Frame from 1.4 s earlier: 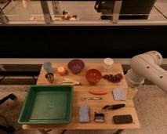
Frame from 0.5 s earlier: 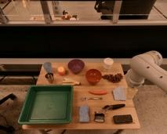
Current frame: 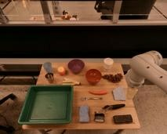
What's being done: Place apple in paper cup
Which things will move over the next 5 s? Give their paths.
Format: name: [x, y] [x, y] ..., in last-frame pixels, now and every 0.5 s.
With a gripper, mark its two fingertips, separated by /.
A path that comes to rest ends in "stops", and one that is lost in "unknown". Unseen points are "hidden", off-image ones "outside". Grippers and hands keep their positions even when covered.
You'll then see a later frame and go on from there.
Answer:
robot's right gripper: [128, 97]/[123, 78] [128, 97]/[123, 78] [128, 97]/[123, 78] [128, 97]/[123, 78] [119, 96]/[114, 77] [112, 94]/[106, 76] [104, 90]/[98, 73] [98, 88]/[92, 72] [92, 87]/[85, 71] [87, 86]/[79, 71] [83, 85]/[74, 70]

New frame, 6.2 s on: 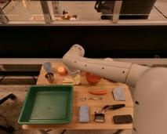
red-yellow apple: [62, 71] [62, 71] [62, 71] [62, 71] [62, 71] [62, 71] [62, 71] [62, 71] [62, 71] [67, 68] [72, 65]
robot's right gripper: [76, 82]/[67, 69] [72, 81]/[63, 68] [69, 78]/[60, 65] [66, 77]/[56, 65] [64, 76]/[54, 64] [63, 74]/[54, 62] [65, 74]/[56, 62] [62, 74]/[54, 63] [62, 75]/[54, 64] [63, 73]/[58, 67] [61, 69]/[60, 68]

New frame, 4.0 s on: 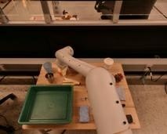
red-yellow apple: [62, 71] [67, 68] [72, 65] [77, 62] [82, 59] [87, 56] [92, 53] [97, 54] [99, 55] [101, 56] [103, 57]
robot's right gripper: [62, 75]/[54, 64] [63, 73]/[58, 67] [61, 69]/[60, 68] [61, 61]/[61, 60] [76, 52]/[75, 51] [90, 50]/[90, 50] [91, 51]/[91, 50] [97, 52]/[96, 51] [100, 53]/[100, 52] [102, 55]/[102, 54] [104, 56]/[103, 55]

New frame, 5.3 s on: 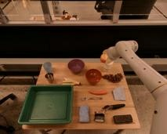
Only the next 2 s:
red-yellow apple: [104, 58] [106, 58] [107, 59] [108, 55] [108, 53]
robot's right gripper: [104, 56]/[104, 56] [106, 57]/[106, 55] [107, 59]/[106, 56] [108, 59]/[106, 47] [110, 58]/[107, 43]

